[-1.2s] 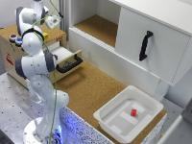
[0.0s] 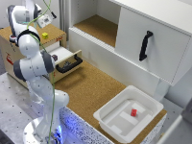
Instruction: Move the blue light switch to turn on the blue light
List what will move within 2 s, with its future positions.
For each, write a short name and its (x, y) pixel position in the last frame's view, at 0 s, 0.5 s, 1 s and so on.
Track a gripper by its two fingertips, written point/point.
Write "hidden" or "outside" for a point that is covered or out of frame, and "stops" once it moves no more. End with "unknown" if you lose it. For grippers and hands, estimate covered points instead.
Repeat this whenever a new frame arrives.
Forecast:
robot gripper: (32, 34)/(33, 35) (26, 36)/(28, 36) (21, 37)/(23, 38) (20, 37)/(21, 37) (19, 36)/(20, 36)

